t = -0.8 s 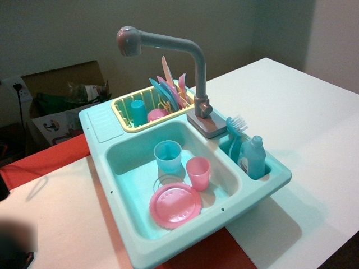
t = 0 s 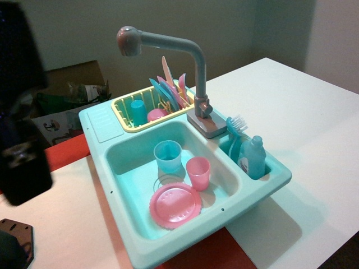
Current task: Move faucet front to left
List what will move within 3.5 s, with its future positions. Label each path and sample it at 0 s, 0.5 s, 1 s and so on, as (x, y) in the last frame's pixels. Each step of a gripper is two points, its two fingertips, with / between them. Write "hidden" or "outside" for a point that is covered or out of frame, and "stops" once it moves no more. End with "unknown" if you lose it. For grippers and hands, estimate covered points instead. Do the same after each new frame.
black robot gripper: (0, 191)/(33, 197) (61, 174)/(95, 183) (121, 158)/(157, 168) (162, 140)/(198, 150) (135, 119)/(168, 126) (117, 107)/(148, 114) (75, 93)/(105, 95) (35, 80)/(66, 77)

